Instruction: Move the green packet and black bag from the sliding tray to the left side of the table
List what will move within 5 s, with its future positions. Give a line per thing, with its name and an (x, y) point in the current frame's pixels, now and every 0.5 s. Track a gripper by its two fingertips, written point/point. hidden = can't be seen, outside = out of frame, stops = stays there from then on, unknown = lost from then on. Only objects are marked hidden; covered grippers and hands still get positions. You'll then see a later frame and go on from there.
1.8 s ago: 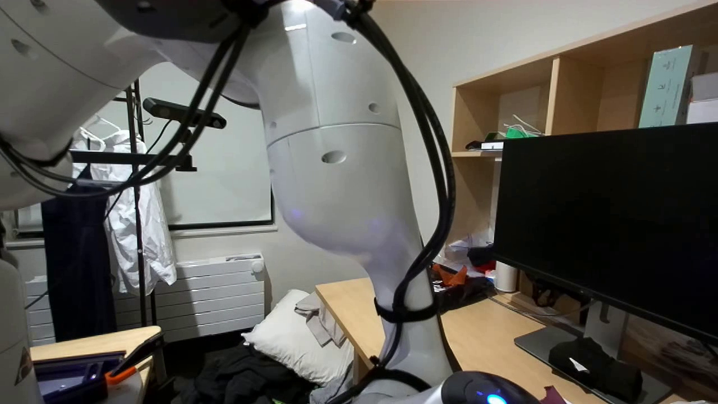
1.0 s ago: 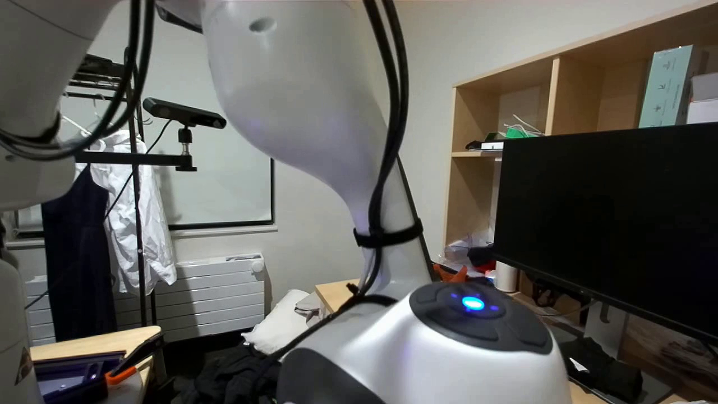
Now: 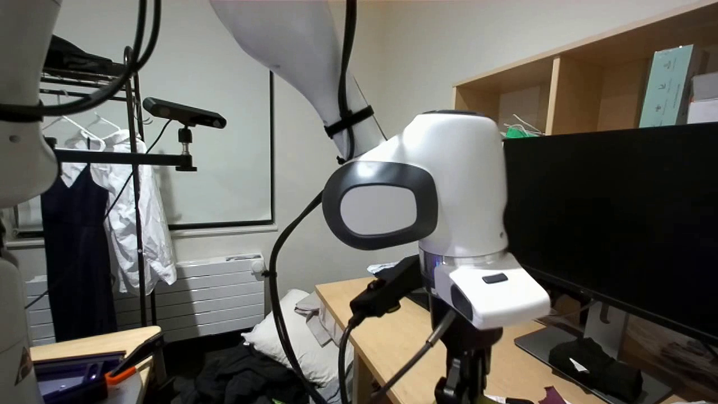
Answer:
green packet: (480, 403) (443, 358) (442, 353) (410, 290) (379, 283) (371, 287) (360, 291) (349, 295) (348, 300) stops
gripper: outside (437, 377)/(440, 363) (436, 372)/(439, 359) (411, 302)/(409, 294) (378, 293)/(376, 288) (376, 292)/(374, 288) (359, 300)/(357, 296) (351, 304)/(348, 301) (349, 309)/(346, 306) (353, 307)/(349, 304) (357, 307)/(347, 297)

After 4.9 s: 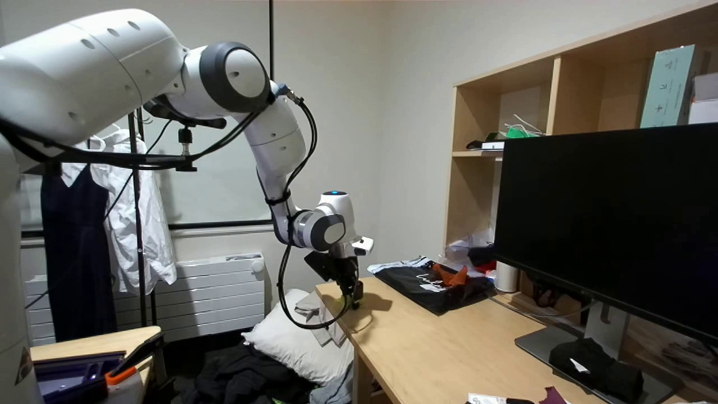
gripper: (355, 307)/(347, 299) (364, 296)/(352, 282) (395, 278)/(386, 262) (415, 298)/(415, 277) (414, 303)/(416, 279) (410, 317)/(417, 294) (437, 364)/(456, 334) outside outside outside outside

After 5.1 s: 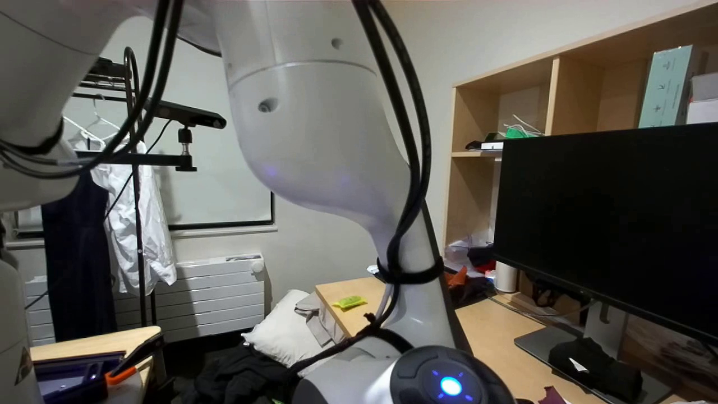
small black bag: hidden hidden hidden hidden hidden hidden (432, 319) (428, 313) (389, 298) (364, 296) (362, 303)
gripper: outside outside outside outside outside outside (405, 311)/(407, 309) (406, 314)/(407, 311) (372, 296)/(372, 293) (342, 302)/(342, 300) (344, 307)/(344, 305)

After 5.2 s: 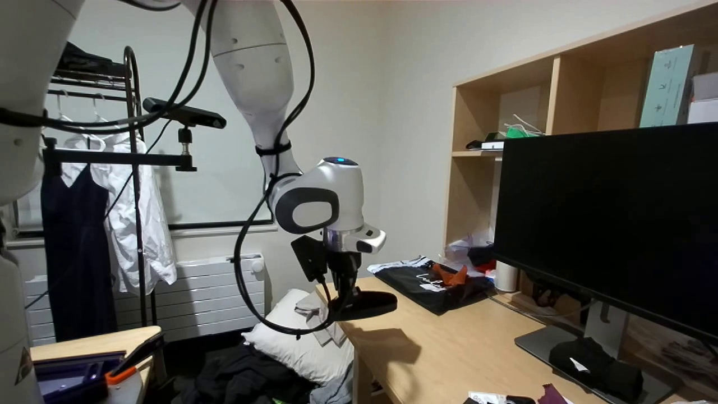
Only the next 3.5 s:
gripper: (346, 312)/(345, 311) (353, 304)/(352, 303) (356, 307)/(355, 305) (347, 305)/(346, 304) (351, 309)/(344, 299) (360, 300)/(346, 281) (360, 288)/(346, 267) (375, 292)/(363, 268)

